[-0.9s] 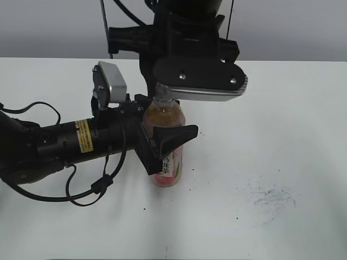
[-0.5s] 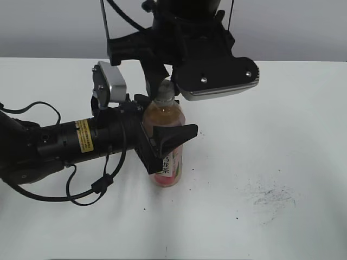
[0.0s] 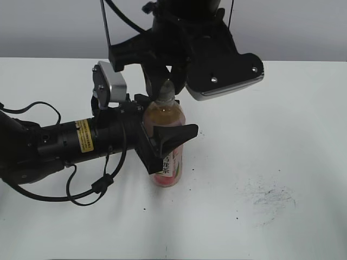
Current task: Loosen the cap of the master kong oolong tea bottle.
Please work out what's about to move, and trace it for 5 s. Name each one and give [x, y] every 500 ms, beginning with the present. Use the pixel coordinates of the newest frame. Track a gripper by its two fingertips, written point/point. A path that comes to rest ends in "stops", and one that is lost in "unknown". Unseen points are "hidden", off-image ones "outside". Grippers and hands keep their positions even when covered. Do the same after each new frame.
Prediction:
white bottle cap: [164, 87] [165, 85] hidden [245, 98] [260, 150] [257, 172] stops
robot's left gripper: [183, 110]/[194, 127] [183, 110]/[194, 127] [182, 110]/[194, 126] [182, 110]/[194, 126] [182, 109]/[194, 126] [182, 109]/[194, 126] [182, 110]/[194, 126] [181, 108]/[195, 128] [176, 101]/[192, 119] [172, 61]/[191, 81] [153, 36]/[175, 56]
robot's right gripper: [169, 89]/[152, 95] [172, 84]/[154, 89] [197, 70]/[178, 68] [249, 107]/[243, 96] [257, 159]/[263, 151] [250, 179]/[264, 168] [247, 163]/[267, 152] [245, 157]/[265, 146] stops

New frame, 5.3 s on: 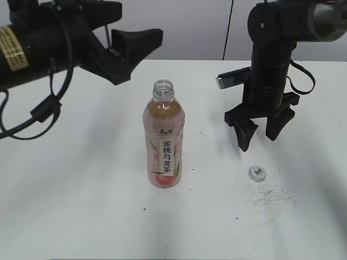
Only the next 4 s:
robot's left gripper: [126, 12]/[152, 33] [24, 36]/[58, 42] outside outside stops
robot's right gripper: [245, 149]/[268, 140] [249, 121]/[276, 113] [288, 89]/[320, 80] outside outside stops

